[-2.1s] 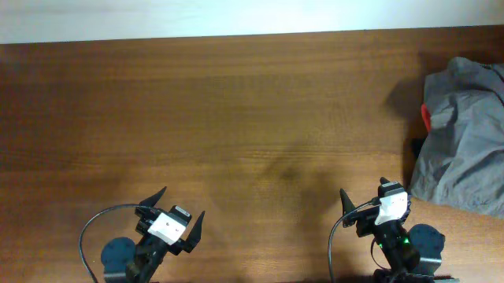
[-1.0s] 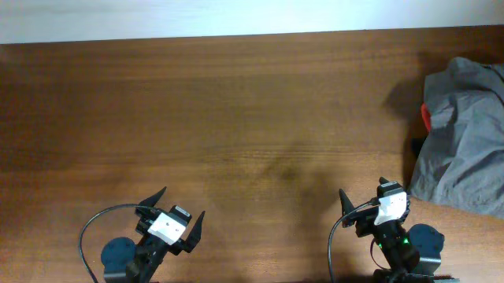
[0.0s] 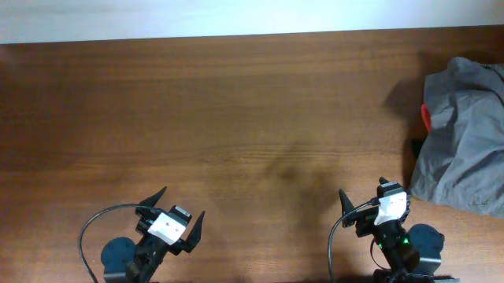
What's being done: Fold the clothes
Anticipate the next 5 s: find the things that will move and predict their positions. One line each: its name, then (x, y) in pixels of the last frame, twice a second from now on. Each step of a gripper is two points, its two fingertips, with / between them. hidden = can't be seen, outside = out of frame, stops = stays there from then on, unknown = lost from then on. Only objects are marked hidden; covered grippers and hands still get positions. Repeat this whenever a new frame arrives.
robot's left gripper: (166, 189)/(201, 211) (166, 189)/(201, 211) (166, 189)/(201, 211) (162, 184)/(199, 206) (157, 166)/(199, 189) (147, 96)/(188, 112) (174, 110)/(198, 120) (168, 108)/(193, 120) (153, 104)/(185, 117) (152, 100)/(187, 113) (155, 100)/(189, 112)
robot's right gripper: (342, 191)/(380, 179) (342, 191)/(380, 179) (342, 191)/(380, 179) (335, 190)/(371, 174) (345, 180)/(381, 170) (361, 131)/(395, 144) (467, 158)/(488, 198) (475, 164)/(490, 201) (483, 156)/(500, 189) outside outside

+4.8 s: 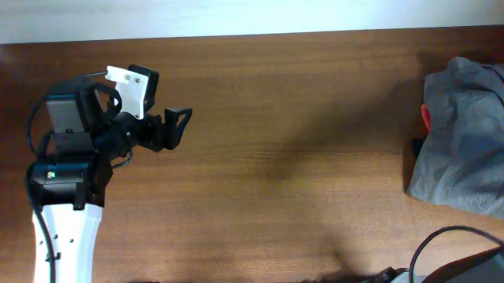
grey shorts: (466, 137) (466, 137) (348, 141) (298, 126) (245, 134) (231, 125) (249, 123) (254, 123) (254, 123) (235, 137) (259, 147)
robot's left gripper: (155, 100)/(189, 112) (155, 100)/(189, 112) (147, 95)/(184, 109) (132, 96)/(173, 111) (96, 99)/(140, 105) (54, 108)/(105, 106) (70, 106)/(119, 106) (111, 107)/(159, 111) (110, 106)/(158, 109) (101, 103)/(153, 107) (138, 106)/(179, 117)
robot's right gripper: outside outside (352, 59)/(352, 59) (278, 48)/(278, 48) (214, 4)/(214, 4) (275, 5)/(275, 6) (354, 64)/(375, 72) (260, 175)/(280, 162) (248, 179)/(268, 160) (266, 123)/(267, 123) (293, 82)/(293, 82)

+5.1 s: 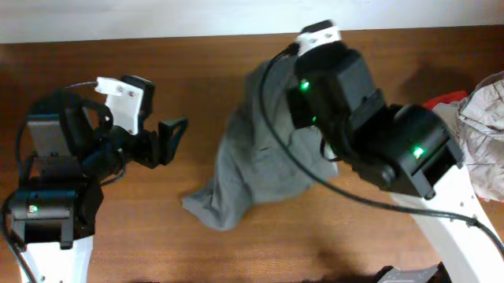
grey shorts: (264, 149) (273, 145) (274, 147) (413, 107) (331, 140) stops
robot's left gripper: (152, 108)/(184, 121) (167, 110)/(198, 128) (160, 108)/(193, 125) (156, 106)/(189, 122) (155, 105)/(189, 121) (161, 104)/(192, 119) (206, 125)/(231, 135) (253, 128)/(268, 136) (246, 117)/(246, 117) (246, 130)/(257, 135) (252, 127)/(252, 127)
robot's right gripper: (308, 73)/(309, 73) (314, 61)/(314, 61) (327, 73)/(328, 73) (471, 17)/(472, 17) (265, 60)/(296, 57) (318, 105)/(353, 103) (295, 144)/(326, 138) stops

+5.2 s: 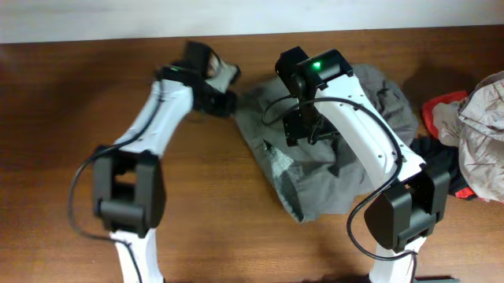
grey shorts: (328, 137) (291, 119) (286, 115) (286, 116) (285, 124) (286, 124) (285, 124) (275, 120) (259, 116) stops
robot's left gripper: (235, 111)/(235, 111) (203, 75)/(203, 75) (199, 74)/(199, 74) (198, 76)/(198, 76) (158, 82)/(176, 84) (178, 110)/(199, 111) (182, 107)/(200, 108) (173, 75)/(173, 75) (128, 83)/(141, 74) (153, 97)/(173, 92) (136, 94)/(154, 89)
robot's right gripper: (297, 143)/(329, 138) (269, 149)/(296, 135) (239, 204)/(265, 189) (264, 198)/(264, 197) (271, 211)/(271, 211) (273, 205)/(273, 205) (273, 205)/(273, 205) (272, 203)/(272, 203) (268, 201)/(273, 198) (249, 214)/(255, 209) (225, 168)/(225, 167)

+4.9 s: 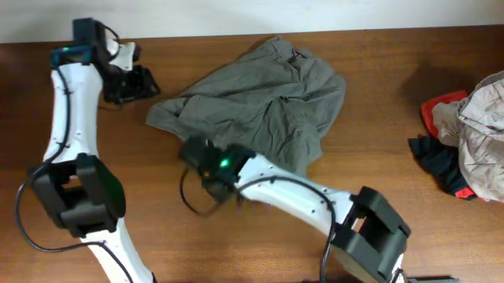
grey shorts: (259, 119) (257, 121) (255, 123) (255, 123) (256, 123) (257, 123) (257, 123) (257, 123) (254, 124) (247, 125) (242, 126)
robot's left gripper: (144, 95)/(162, 91) (132, 92)/(151, 87) (134, 100)/(152, 95) (149, 105)/(159, 104) (167, 119)/(179, 118) (190, 139)/(201, 140) (149, 141)/(160, 140) (161, 141)/(186, 138) (169, 140)/(173, 139) (142, 154)/(162, 147) (123, 160)/(142, 148)
robot's right gripper: (227, 185)/(231, 181) (213, 187)/(213, 187) (202, 171)/(202, 171) (207, 165)/(207, 165) (237, 118)/(237, 118) (233, 124)/(234, 124) (237, 128)/(238, 127) (241, 138)/(247, 135) (242, 139)/(248, 137) (243, 142)/(250, 139) (258, 131)/(267, 128)

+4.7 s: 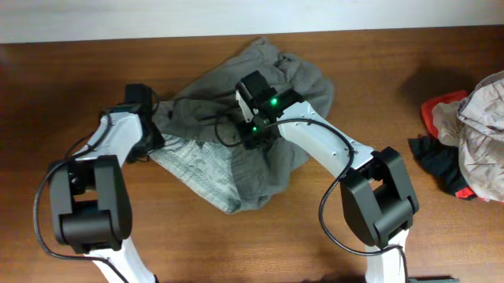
grey shorts: (244, 126) (241, 127) (240, 129) (244, 132) (248, 129) (249, 129) (249, 129) (248, 130) (247, 132) (244, 141) (240, 153)
robot's left gripper: (133, 156)/(152, 147) (122, 159)/(143, 146) (103, 161)/(124, 142) (108, 133)/(130, 117) (130, 112)/(155, 107) stops
robot's right gripper: (245, 141)/(252, 138) (268, 135)/(277, 133) (275, 138)/(282, 138) (284, 140)/(300, 139) (244, 171)/(261, 158) (240, 184)/(252, 167) (239, 179)/(252, 162) (251, 165)/(253, 162) (230, 190)/(230, 190) (207, 228)/(207, 227) (195, 213)/(205, 197)

